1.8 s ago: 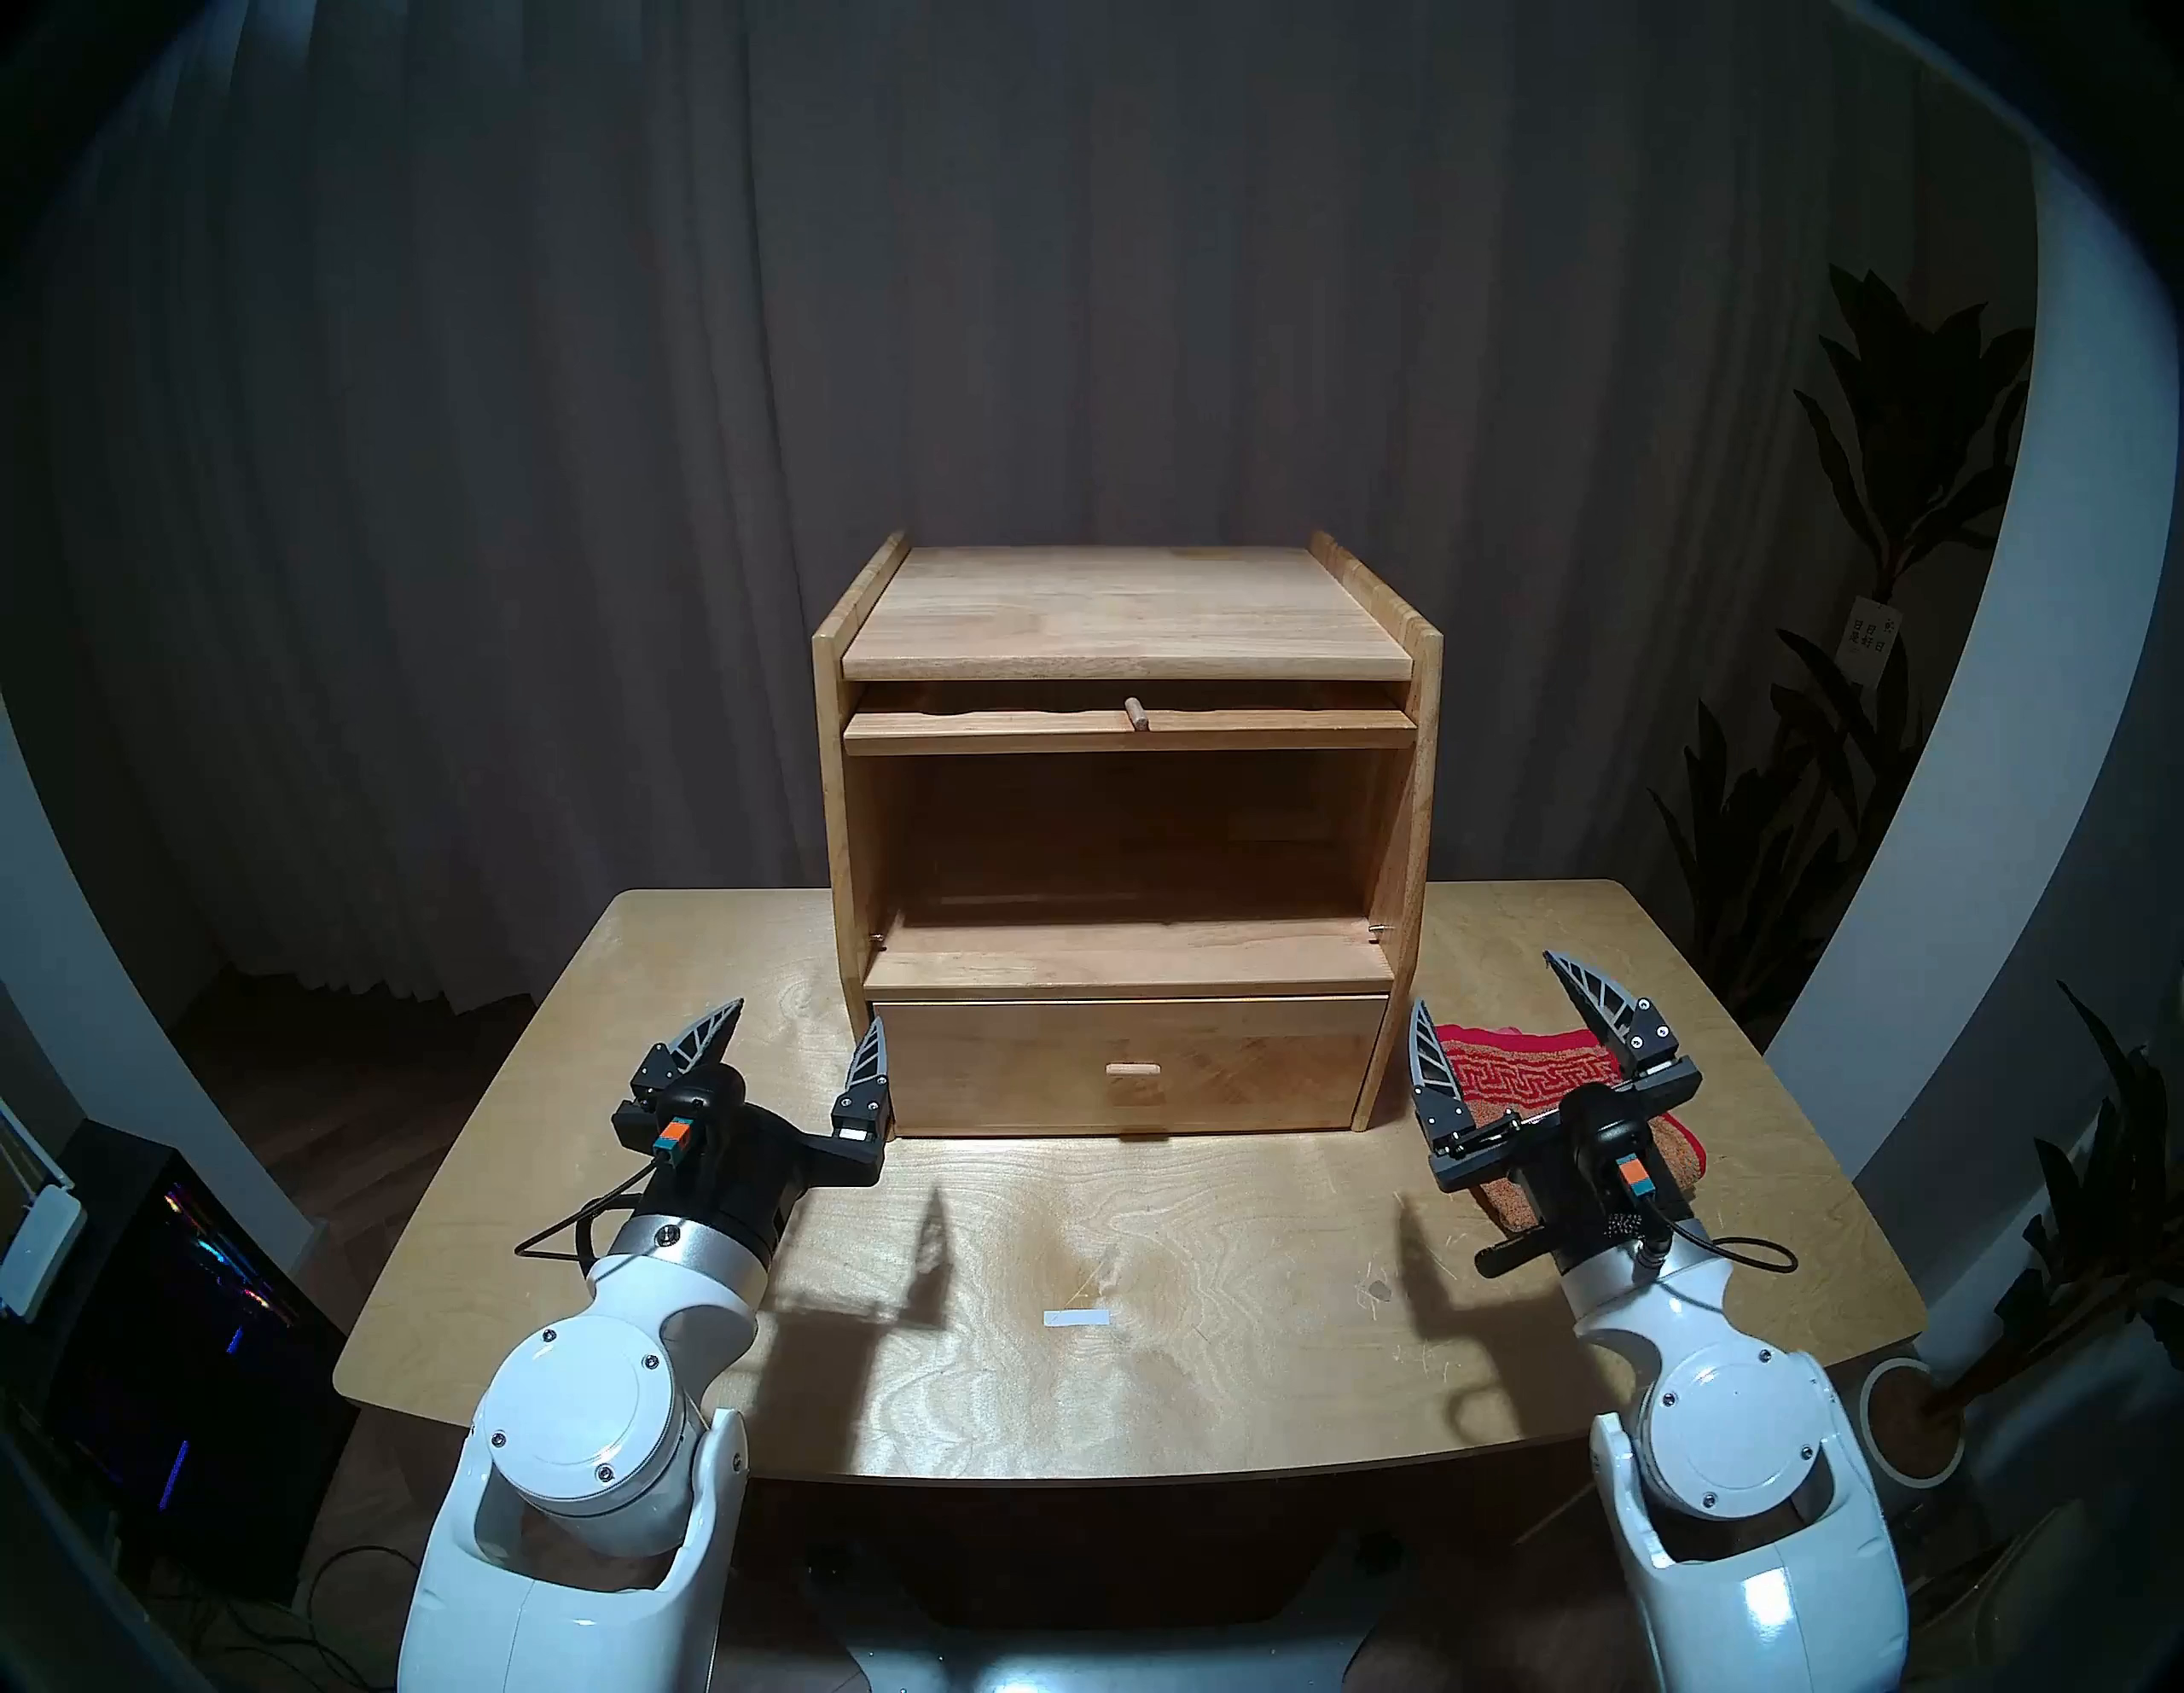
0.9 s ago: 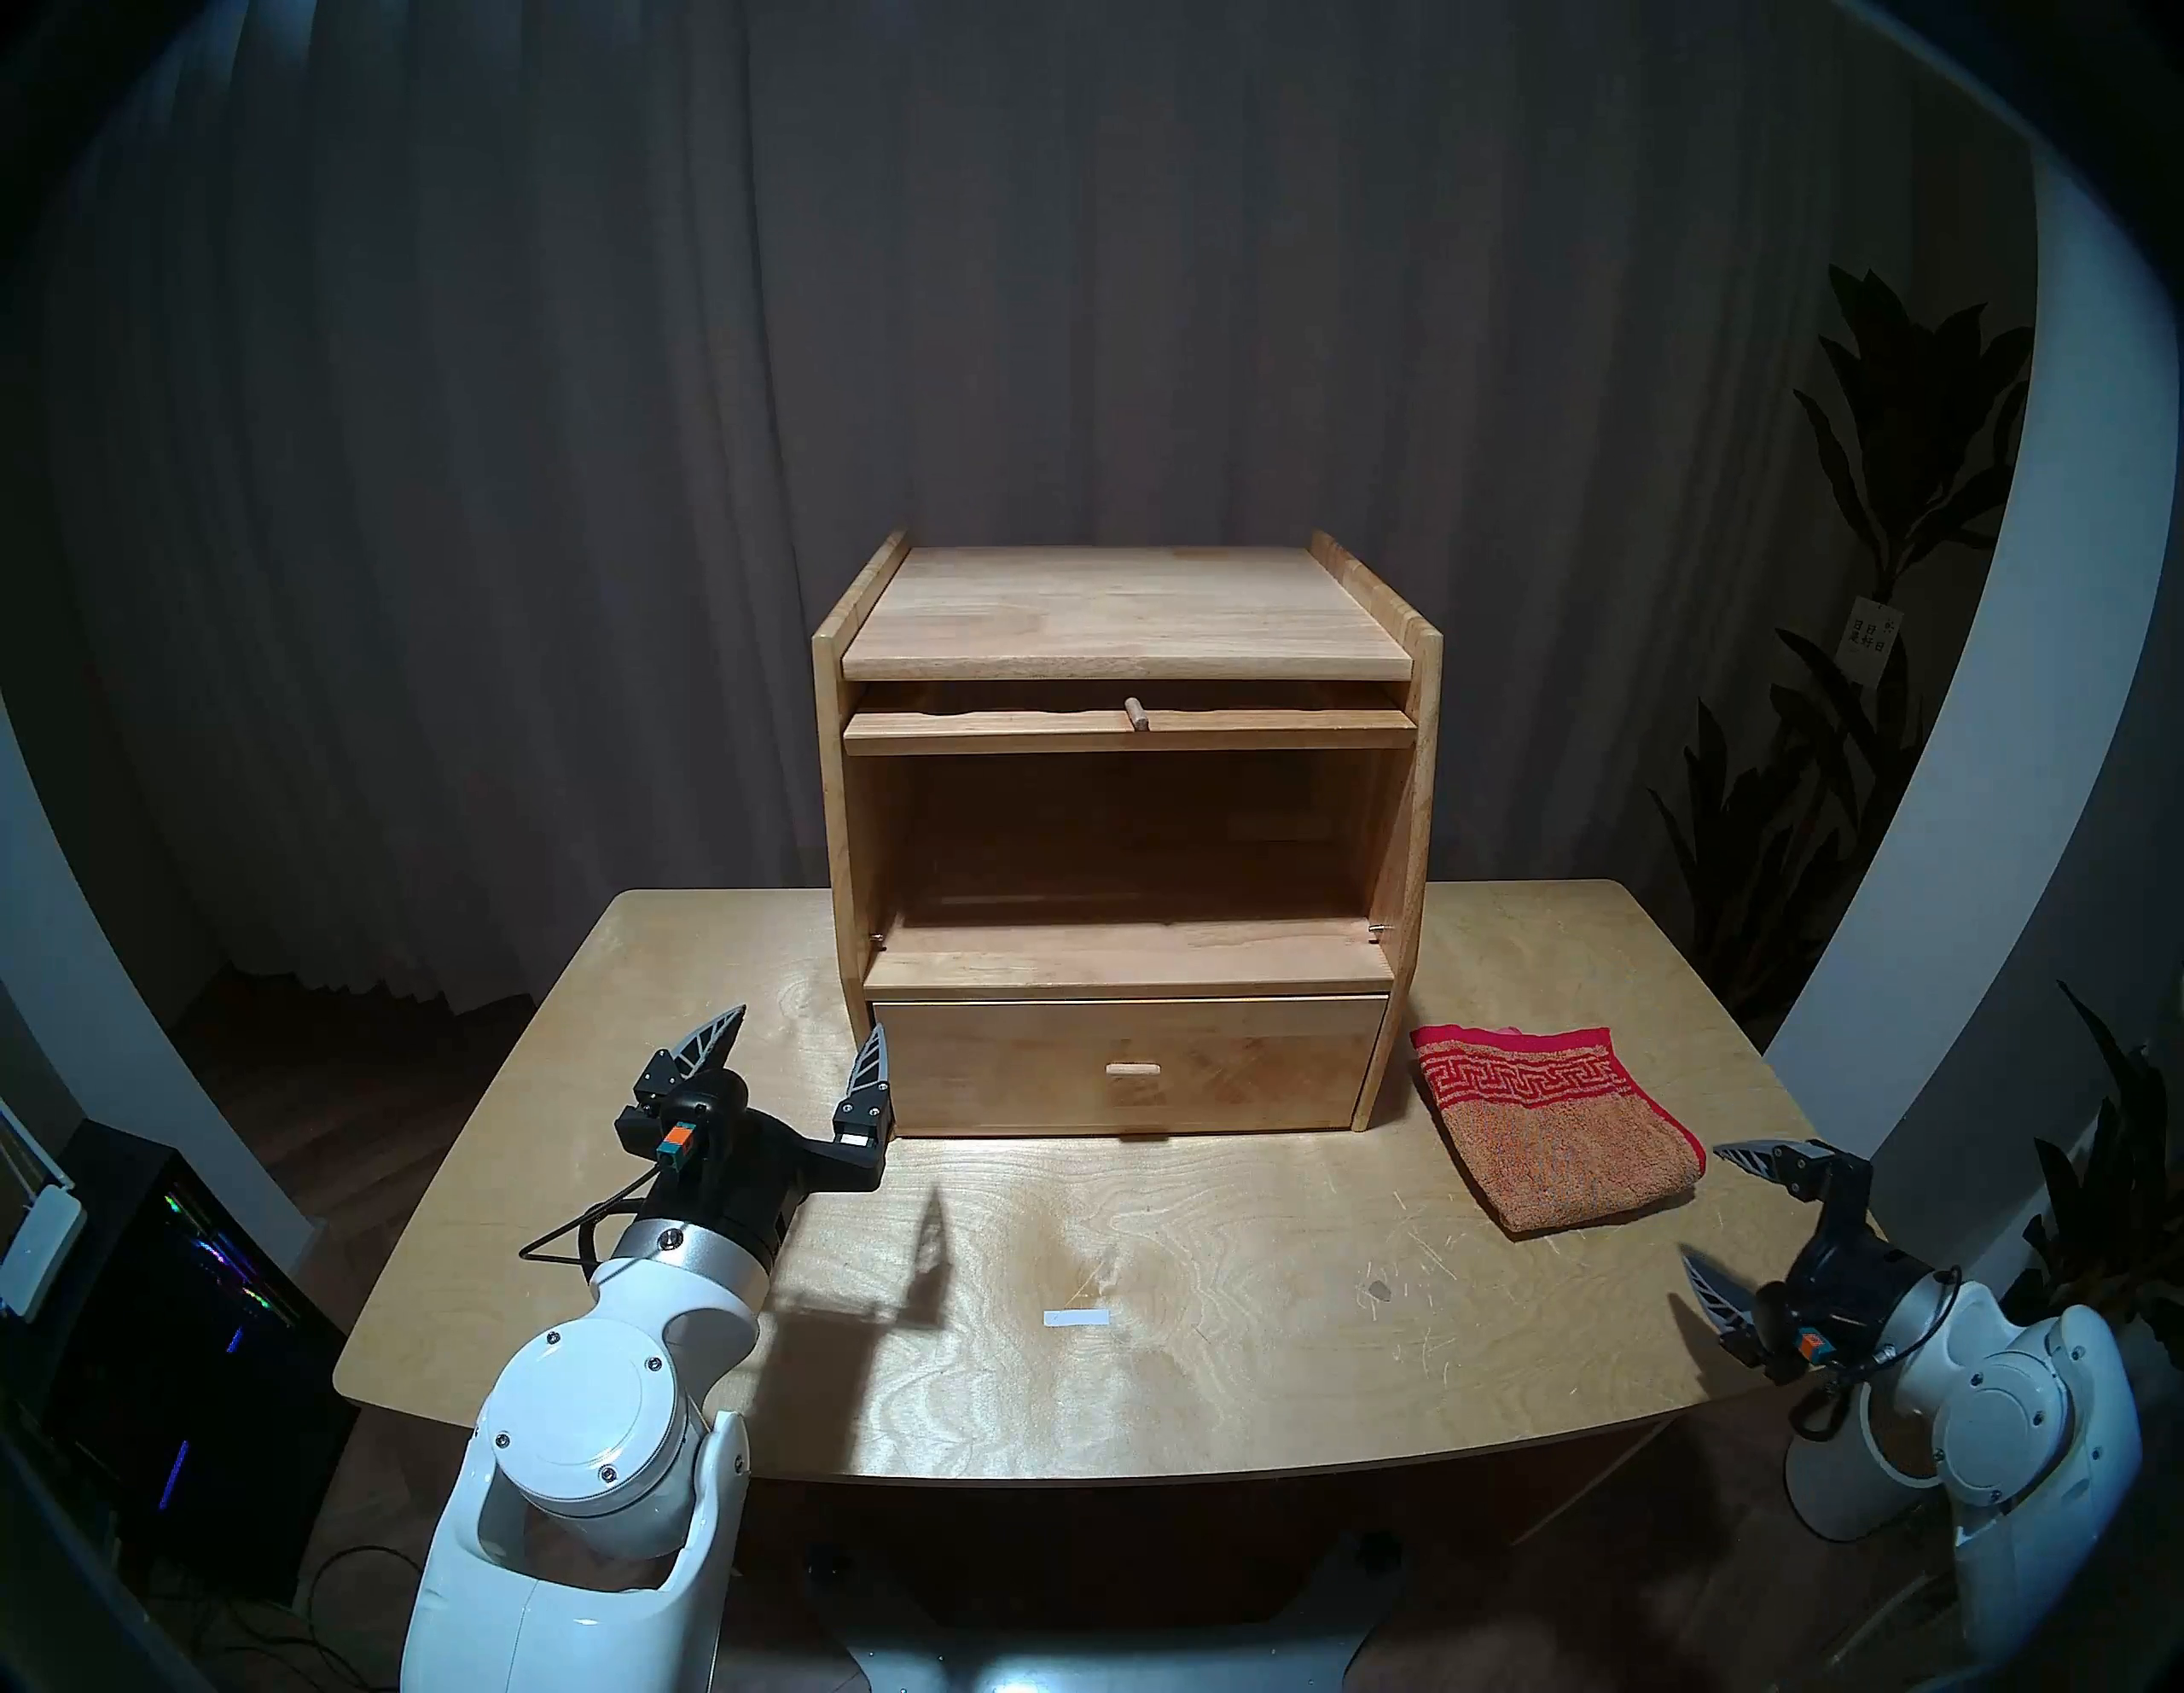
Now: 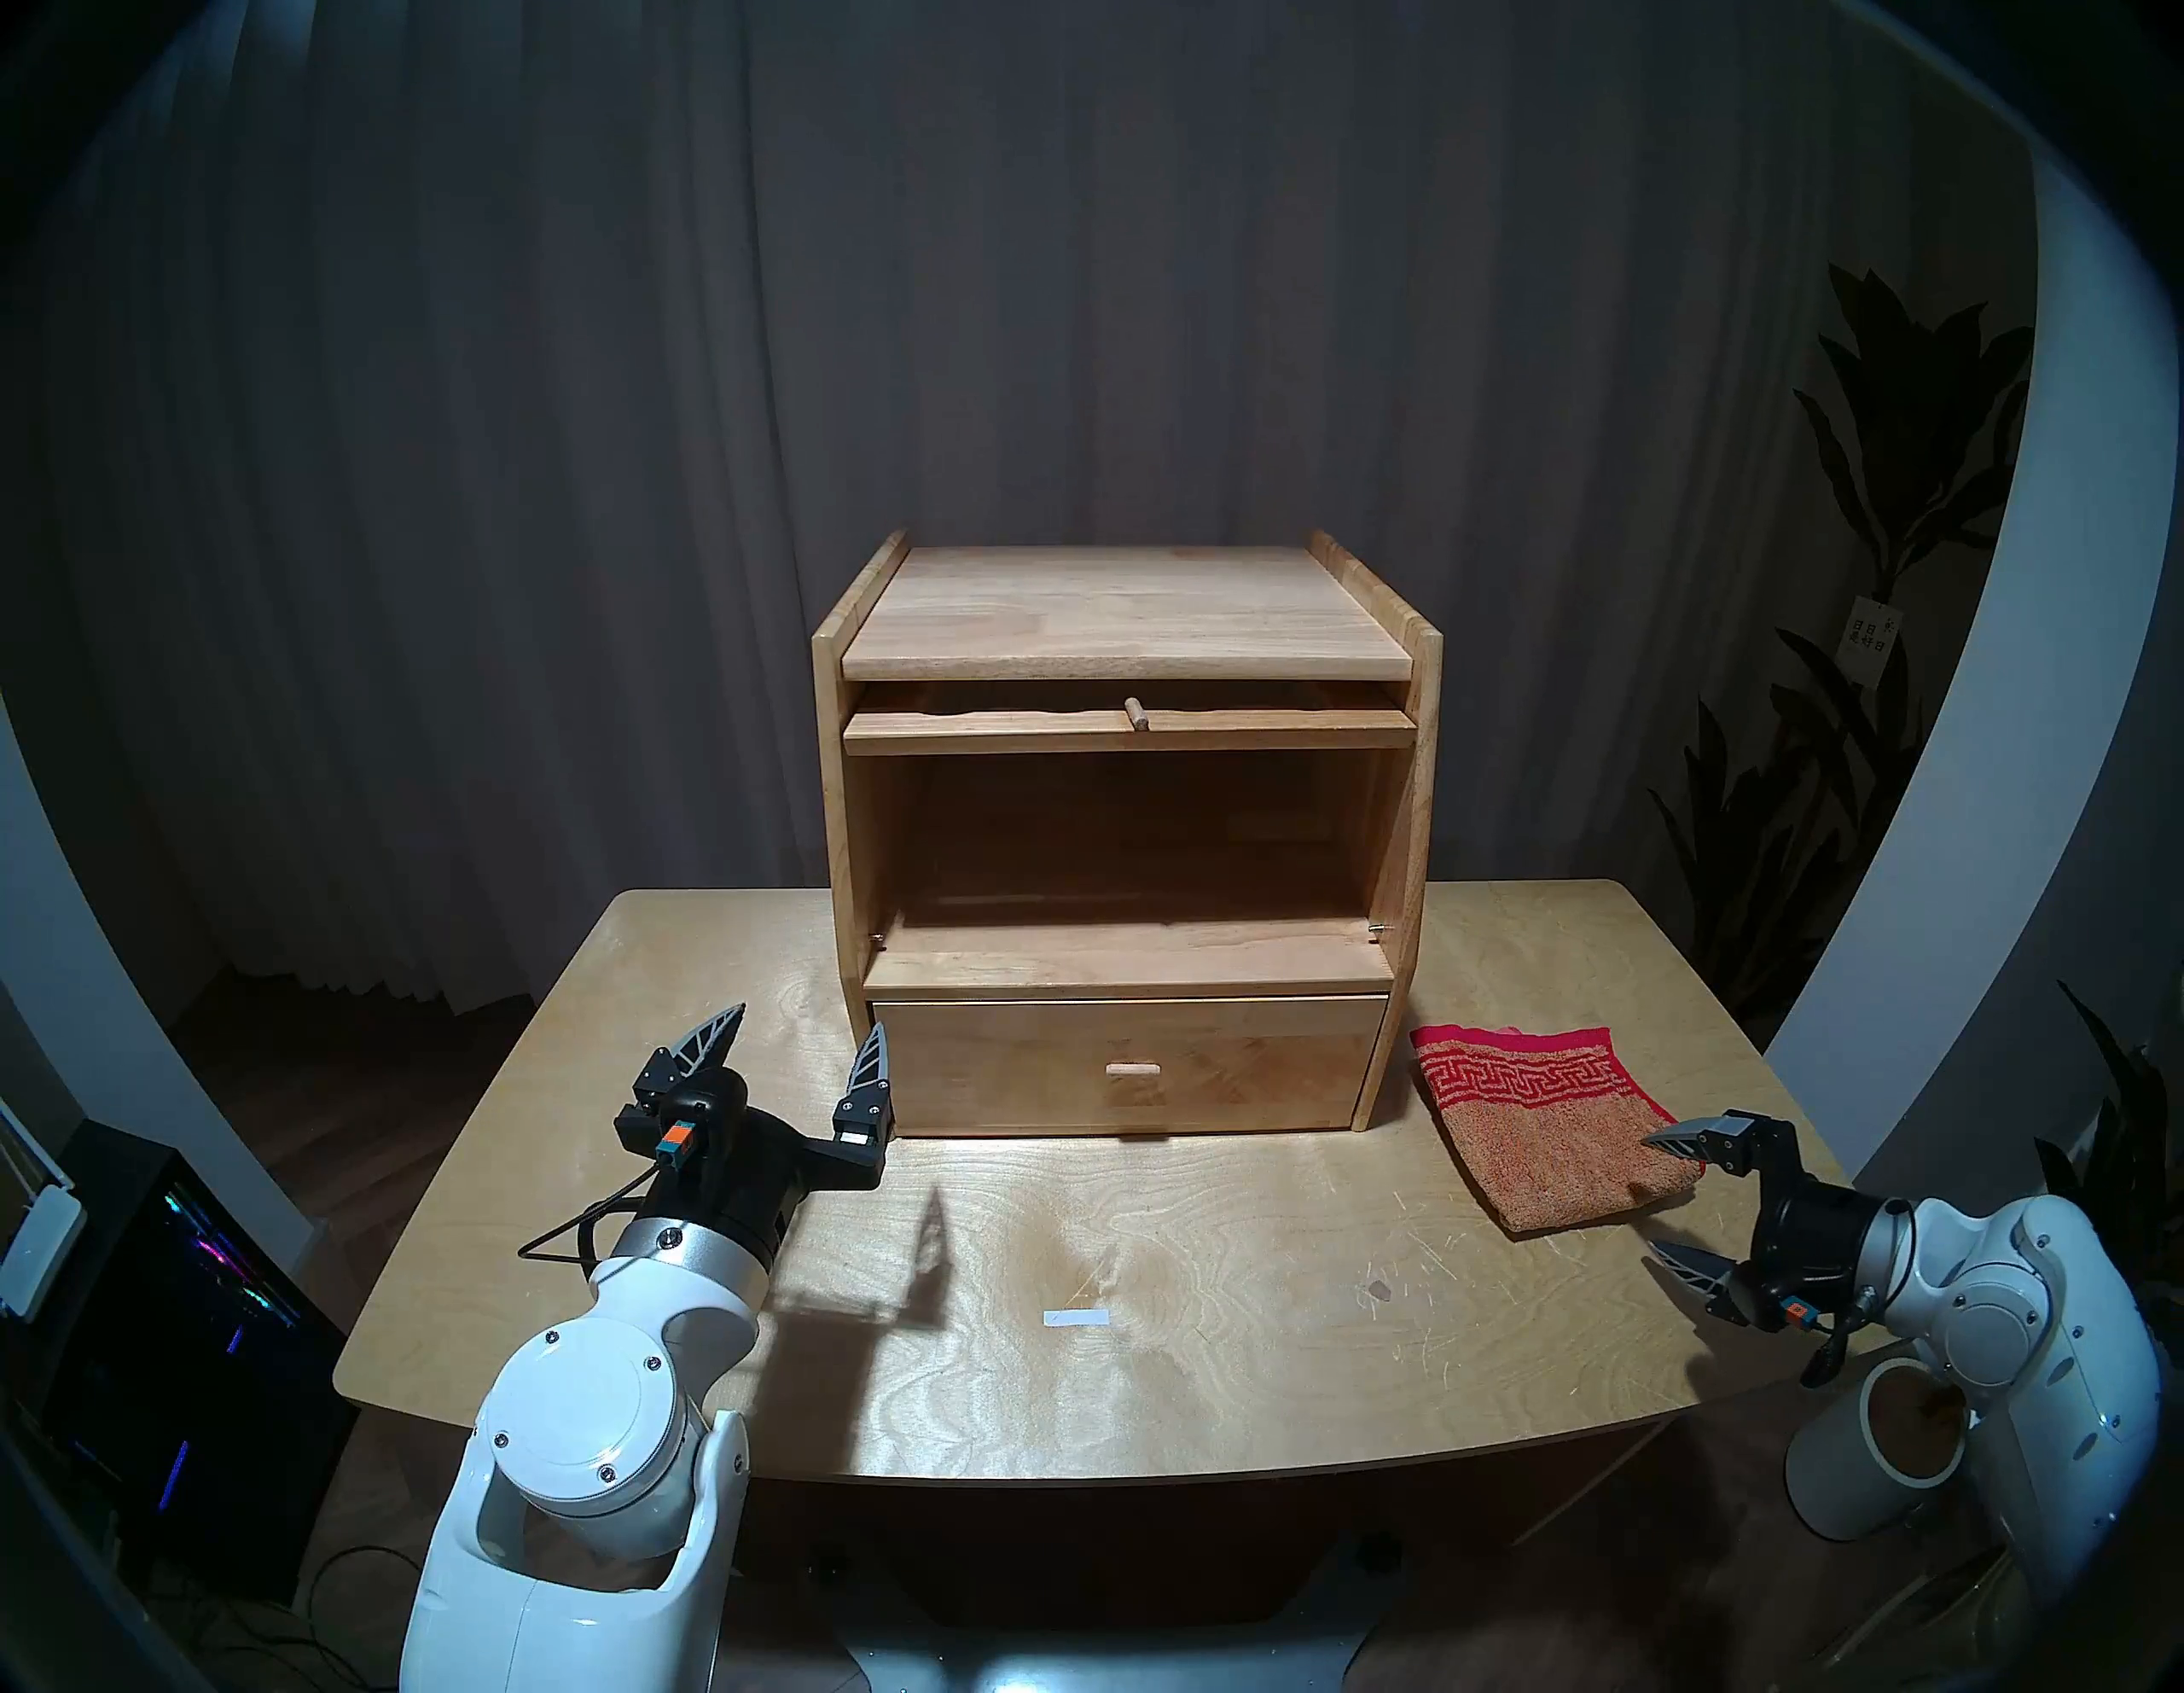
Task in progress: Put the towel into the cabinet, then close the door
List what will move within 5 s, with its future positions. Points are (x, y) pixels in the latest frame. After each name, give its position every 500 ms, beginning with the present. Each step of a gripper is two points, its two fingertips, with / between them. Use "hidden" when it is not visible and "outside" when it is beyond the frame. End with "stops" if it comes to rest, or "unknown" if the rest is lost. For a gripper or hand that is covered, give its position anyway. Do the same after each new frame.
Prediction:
orange towel with red border: (1553, 1123) (1553, 1123) (1530, 1094) (1546, 955) (1497, 842) (1400, 825) (1317, 837) (1237, 827) (1174, 840) (1142, 854) (1124, 855)
robot's right gripper: (1641, 1145)/(1649, 1241) (1590, 1130)/(1594, 1216) (1562, 1110)/(1566, 1186) (1571, 931)/(1569, 935) (1604, 763)/(1598, 768) (1559, 764)/(1550, 769) (1473, 805)/(1465, 808) (1400, 789)/(1393, 791) (1266, 809)/(1261, 809) (1278, 841)/(1273, 841) (1268, 828)/(1264, 828)

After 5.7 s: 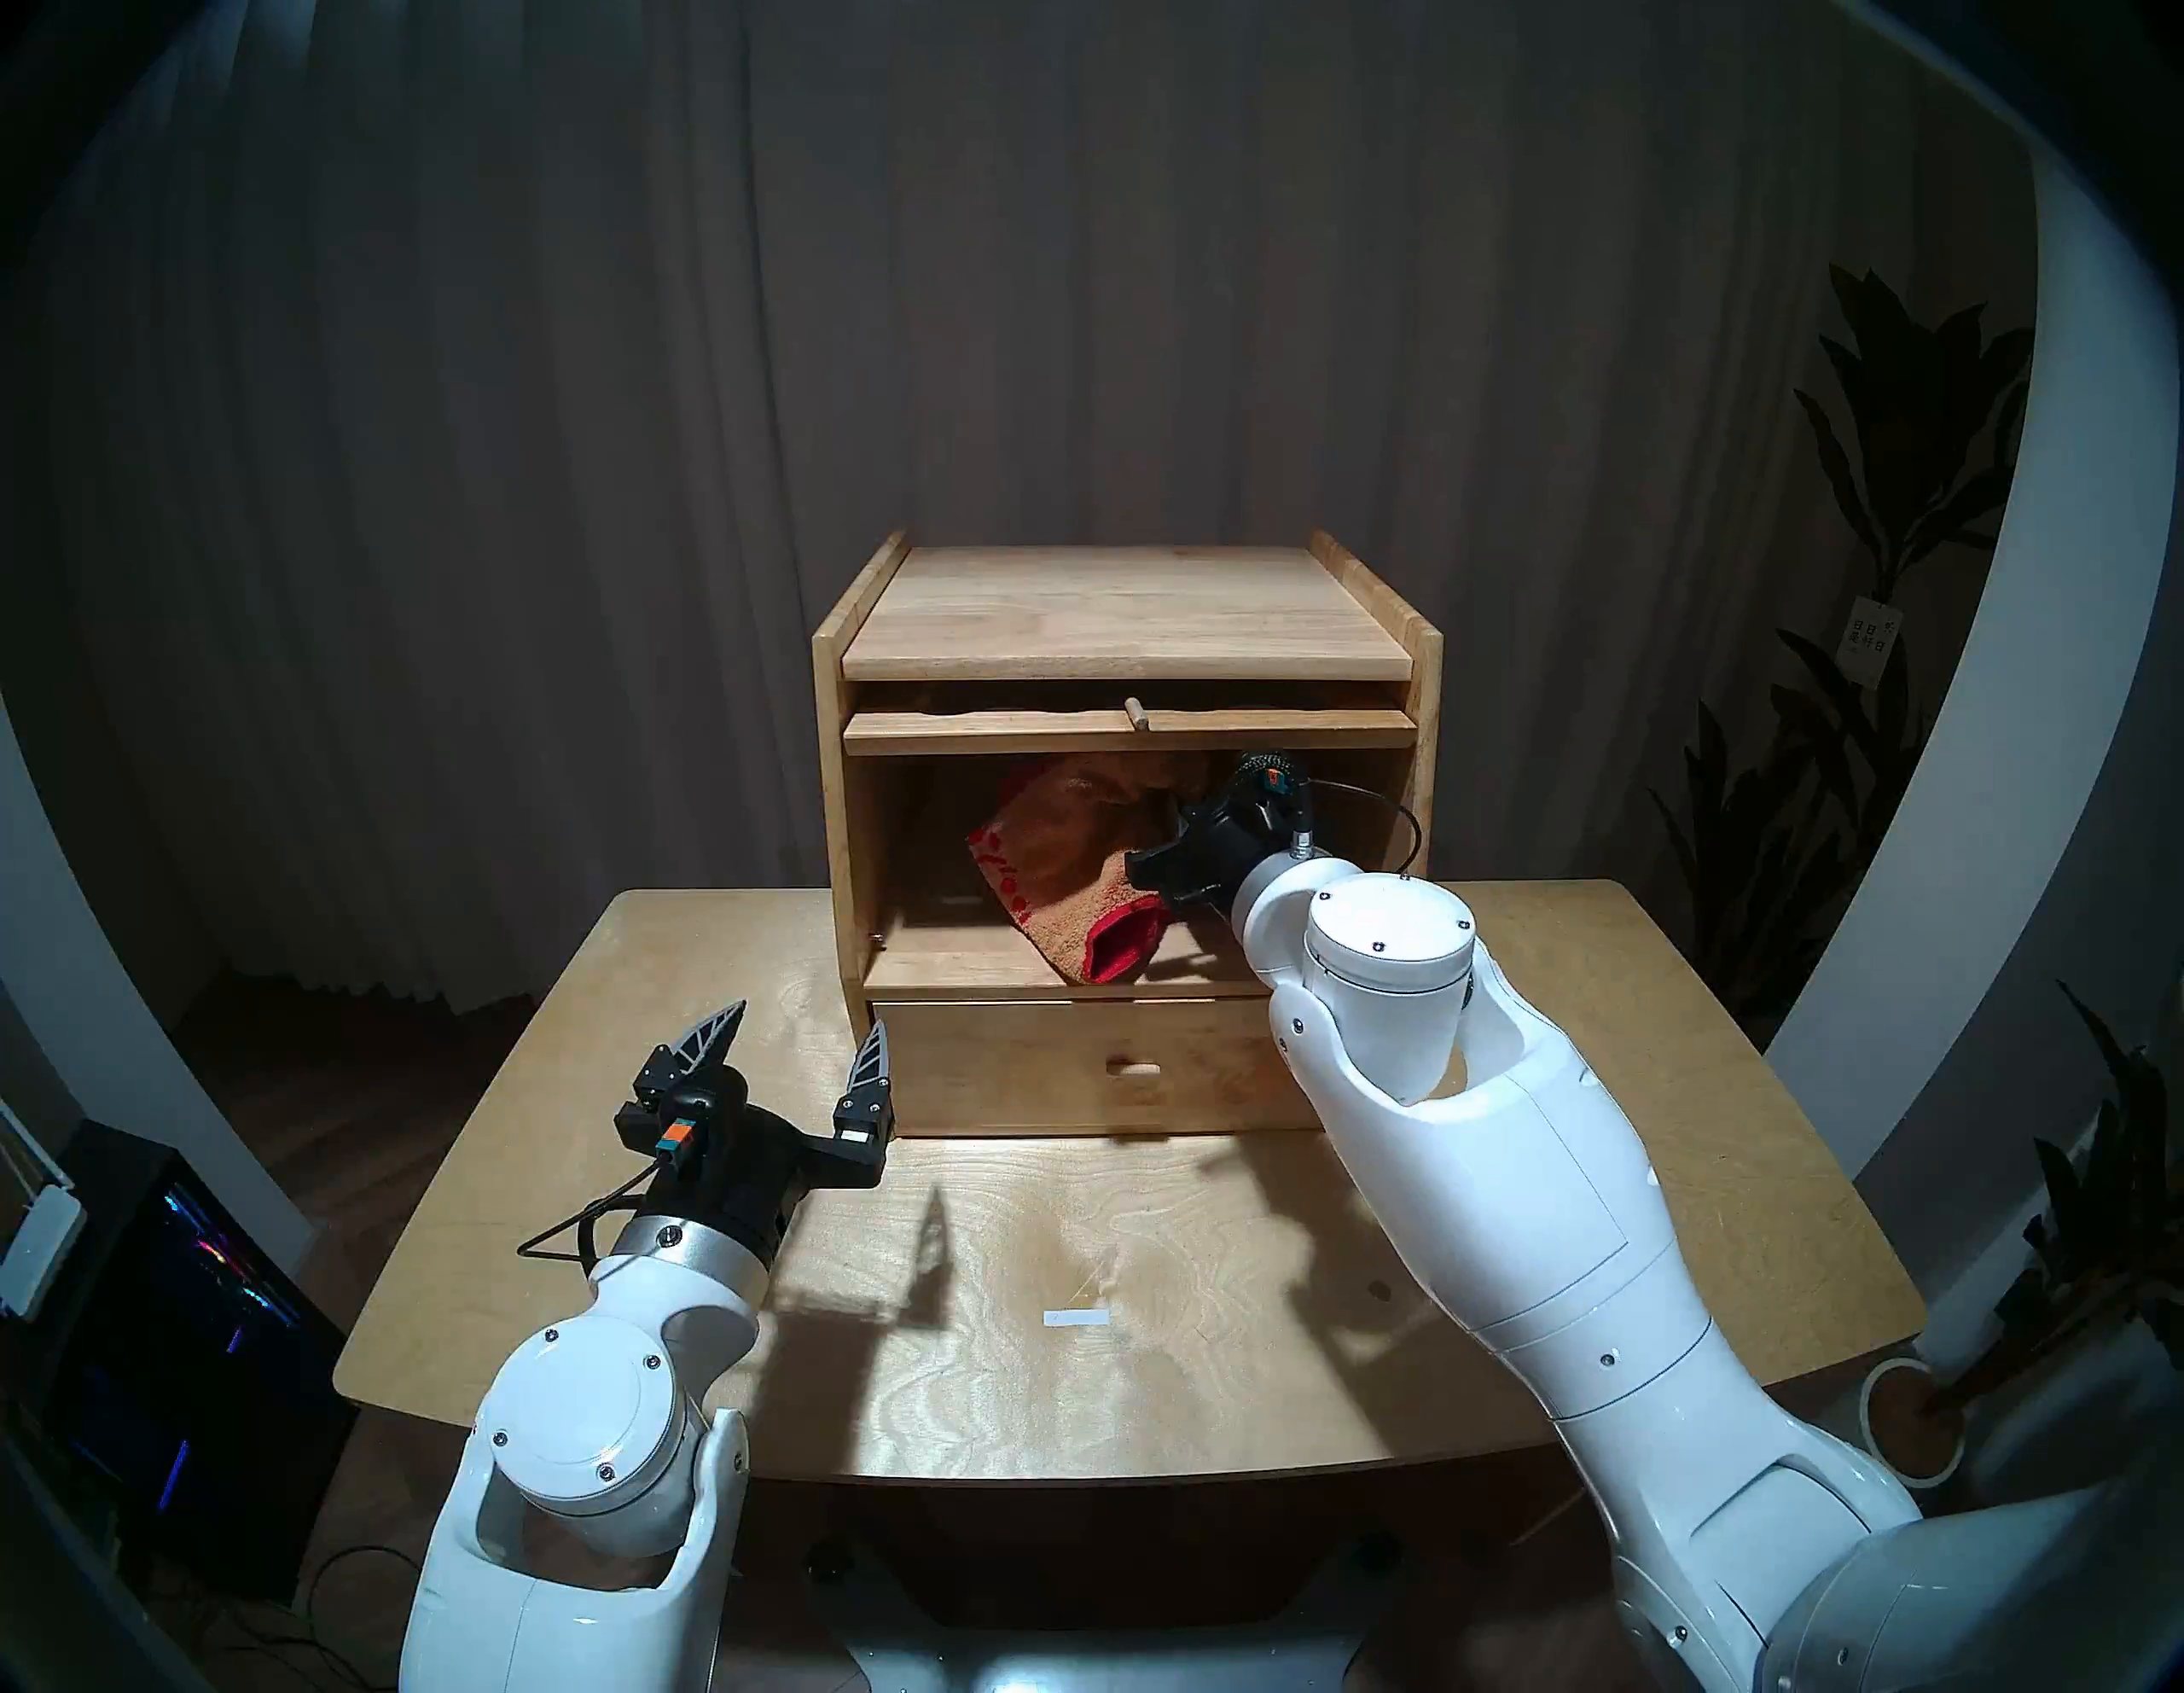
robot's right gripper: (1183, 793)/(1178, 794) (1183, 789)/(1178, 790) (1206, 773)/(1201, 774) (1181, 758)/(1177, 759) (1206, 749)/(1114, 777) (1242, 776)/(1146, 807) (1190, 829)/(1090, 872) (1226, 867)/(1123, 922) (1303, 815)/(1190, 880) (1467, 711)/(1343, 768) (1669, 723)/(1547, 760)

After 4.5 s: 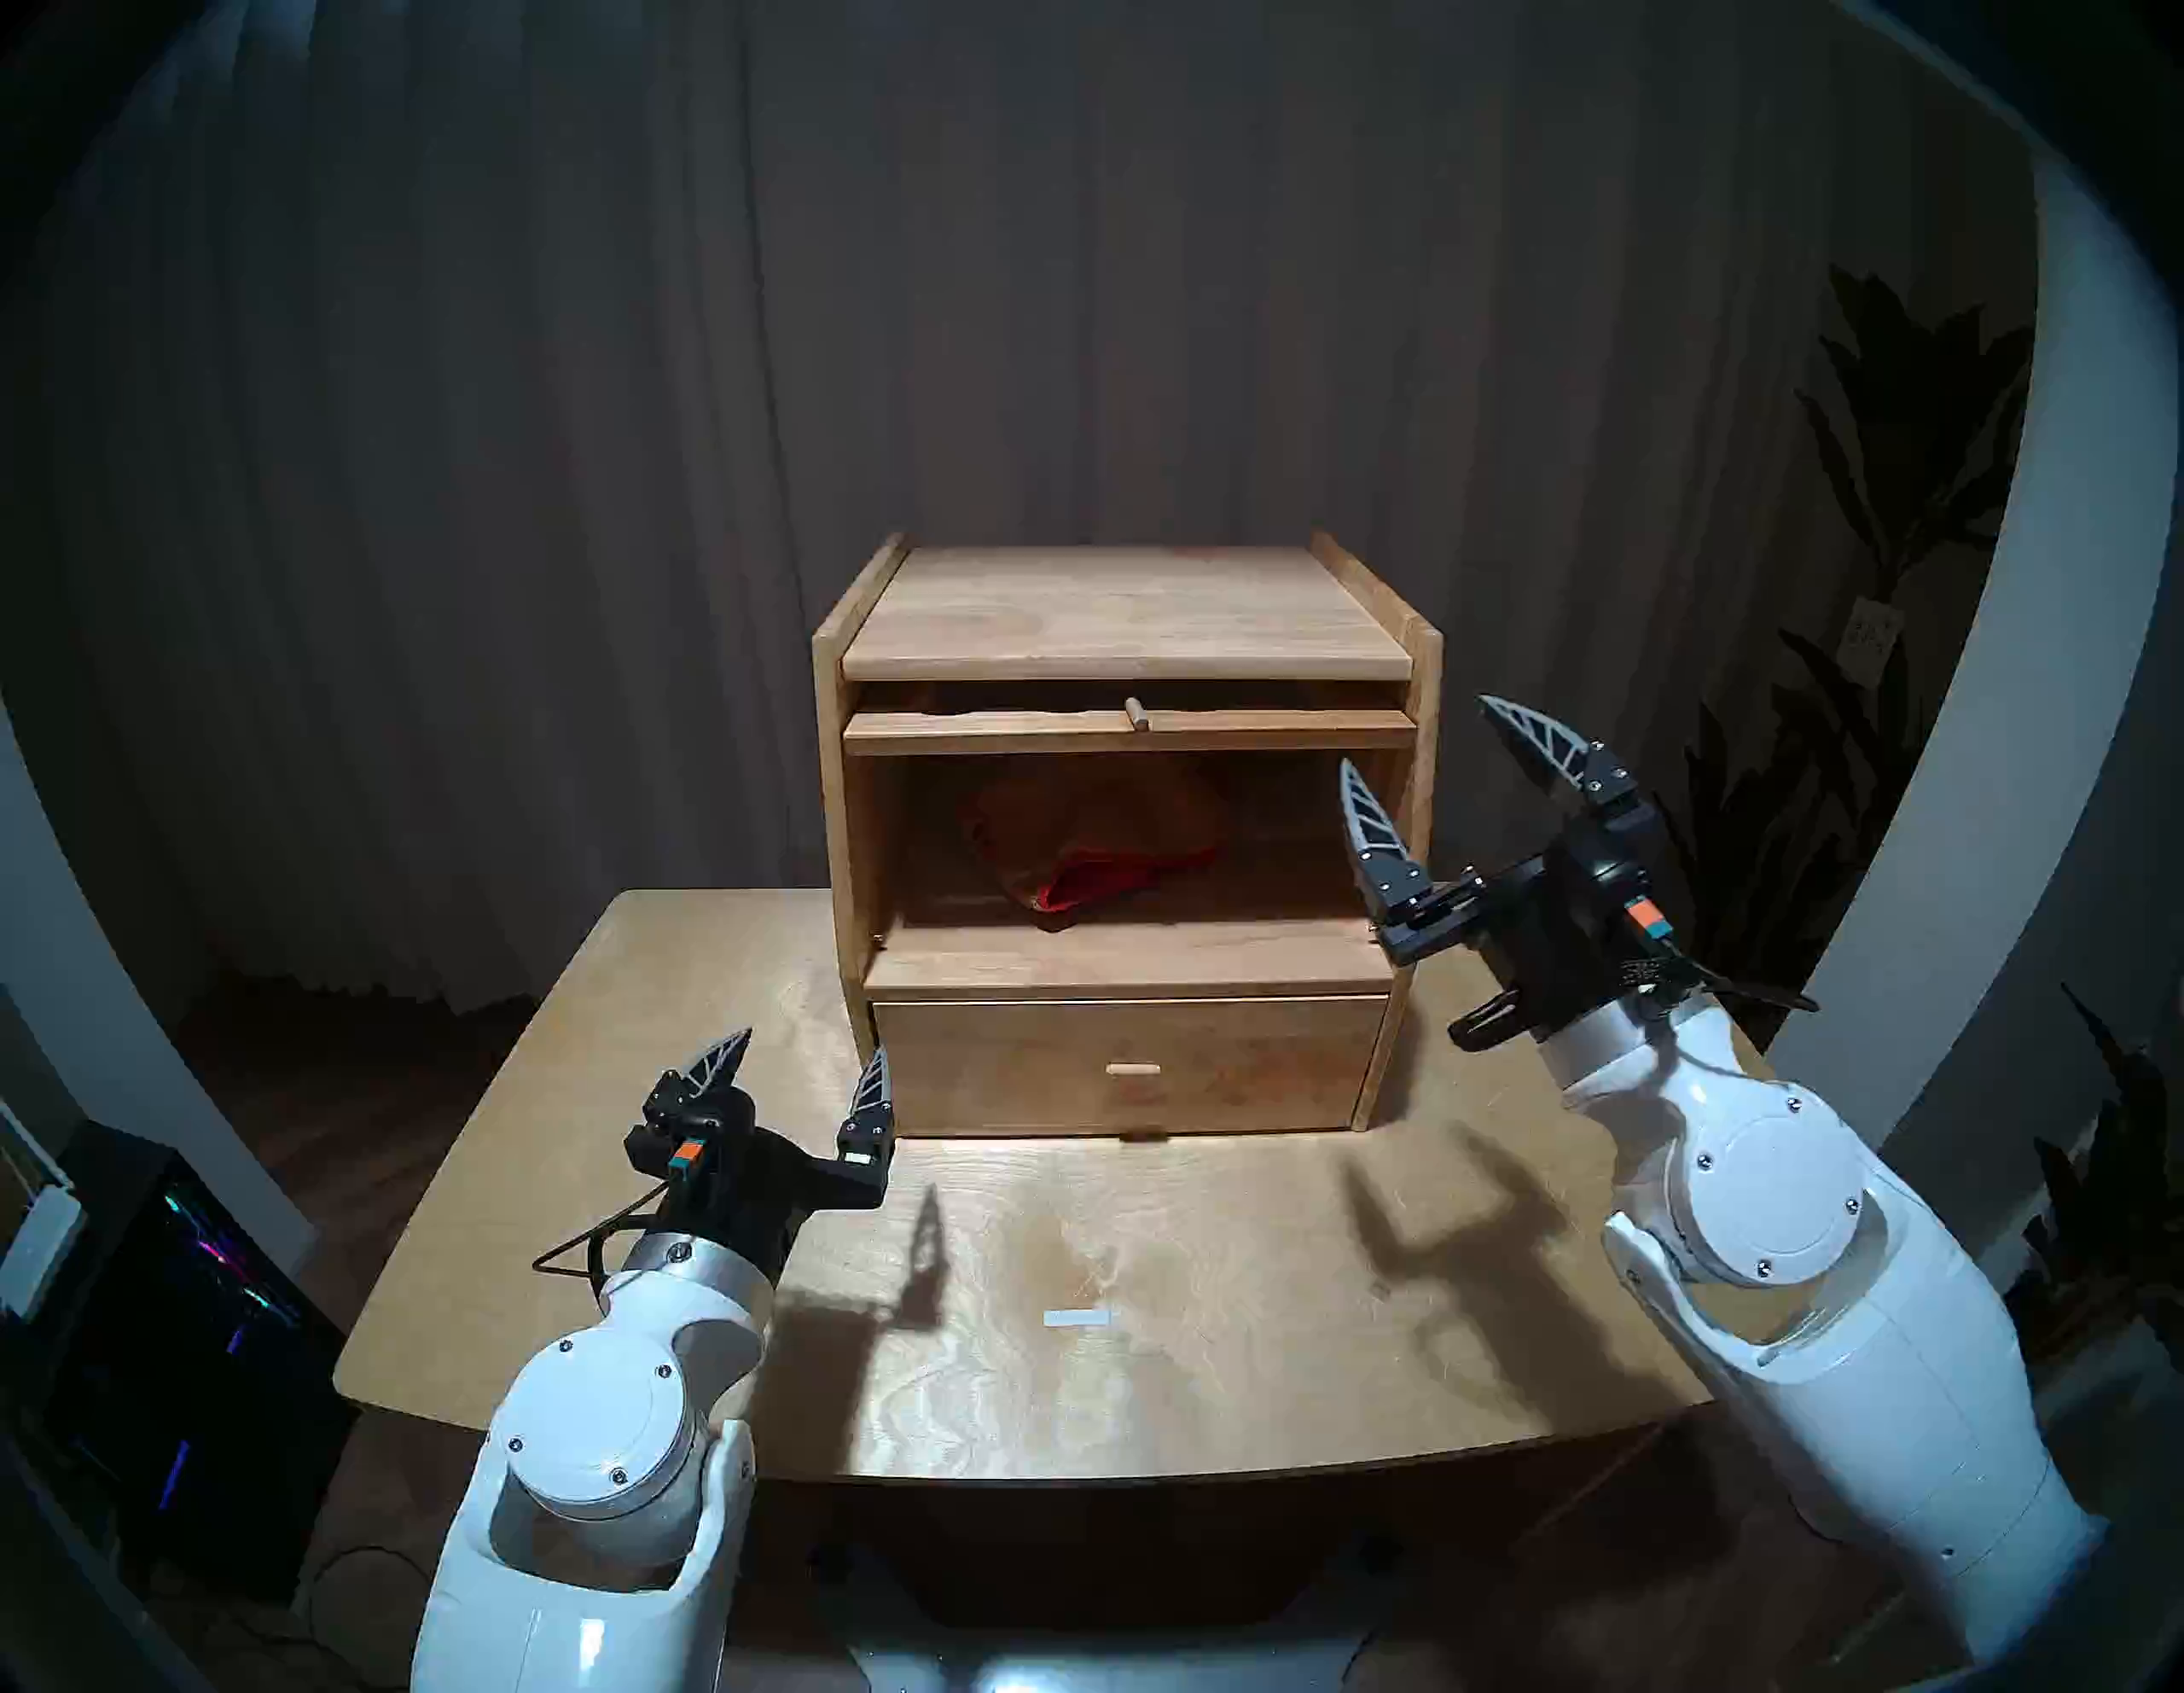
robot's left gripper: (754, 1036)/(869, 1053) (755, 1039)/(870, 1056) (754, 1029)/(869, 1046) (752, 1017)/(868, 1034) (750, 1009)/(867, 1026) (756, 933)/(884, 960) (807, 757)/(954, 840) (933, 800)/(1003, 923) (1051, 782)/(1078, 910) (1076, 748)/(1112, 867) (1056, 647)/(1062, 761)
robot's right gripper: (1467, 711)/(1343, 768) (1669, 723)/(1547, 760) (1922, 903)/(1809, 906) (1790, 854)/(1685, 854) (1697, 841)/(1602, 855) (1625, 833)/(1534, 874) (1615, 809)/(1524, 851) (1628, 797)/(1536, 831) (1629, 789)/(1537, 820) stops

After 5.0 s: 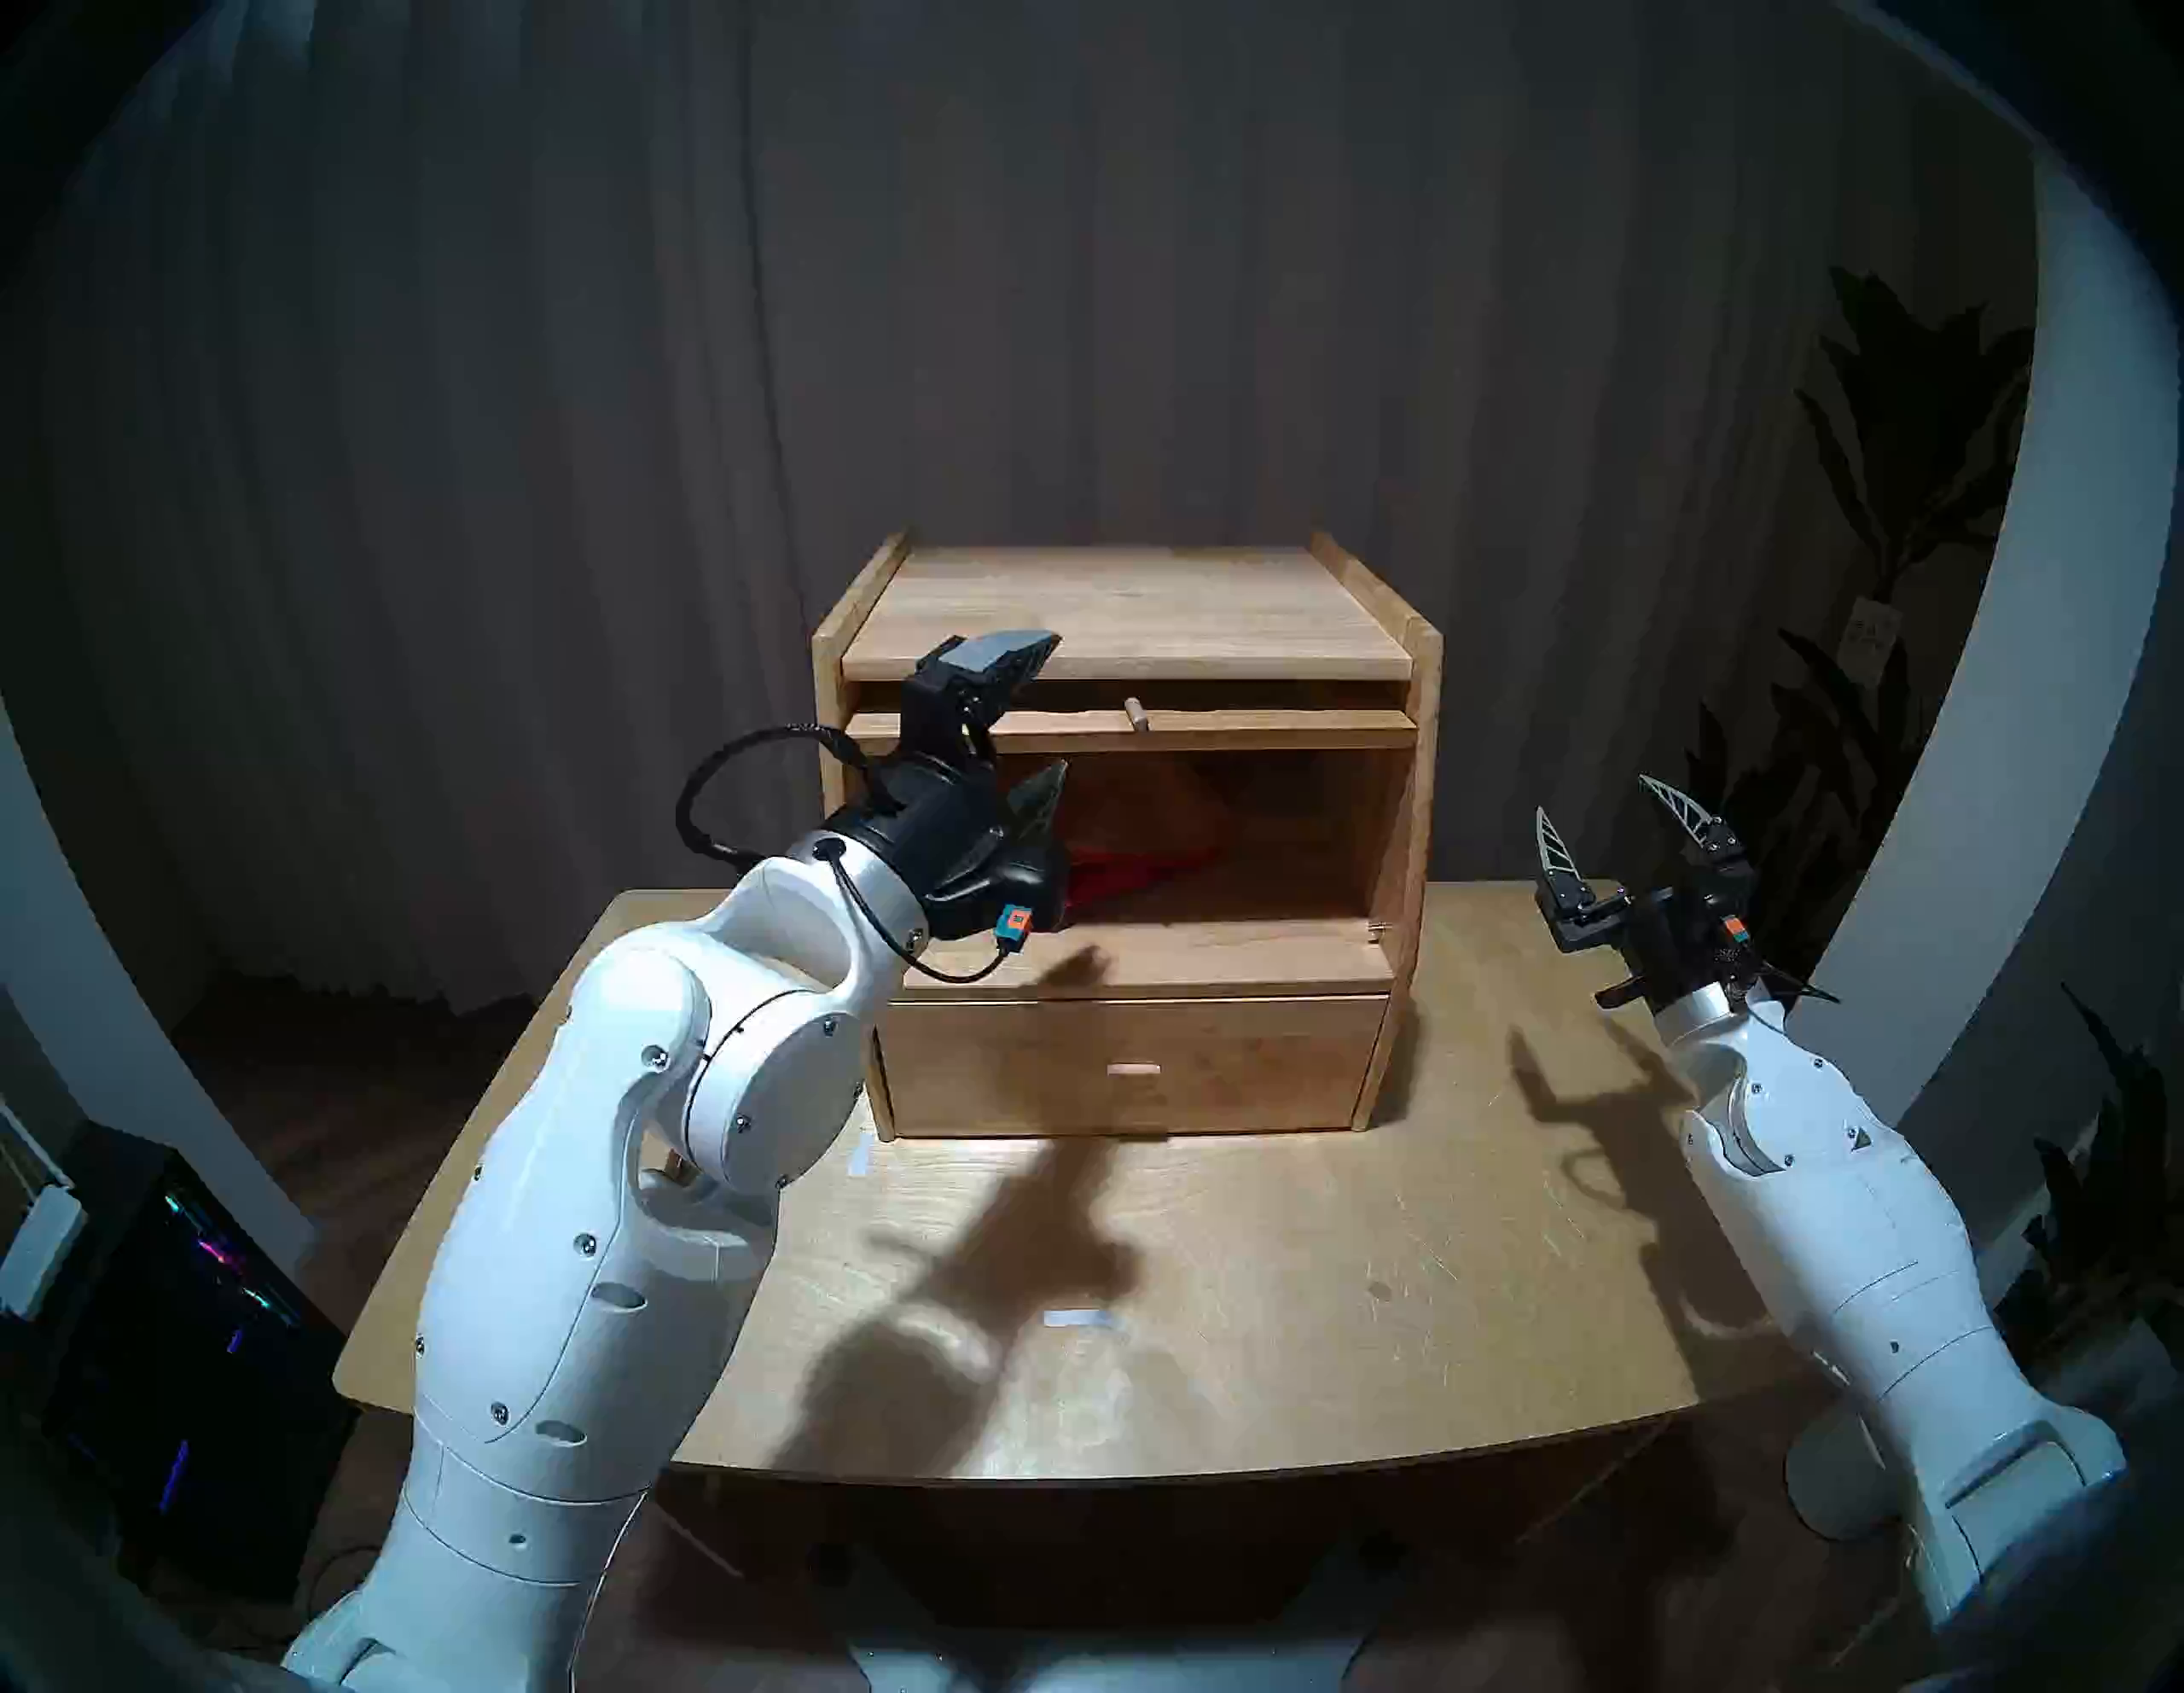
robot's left gripper: (1056, 647)/(1062, 761) (999, 699)/(960, 793) (1021, 664)/(1029, 780) (974, 674)/(1002, 787) (978, 701)/(985, 808) (976, 708)/(983, 815) (985, 706)/(988, 809) (982, 652)/(985, 748) (979, 696)/(980, 719) (989, 722)/(989, 745) (982, 742)/(981, 758)

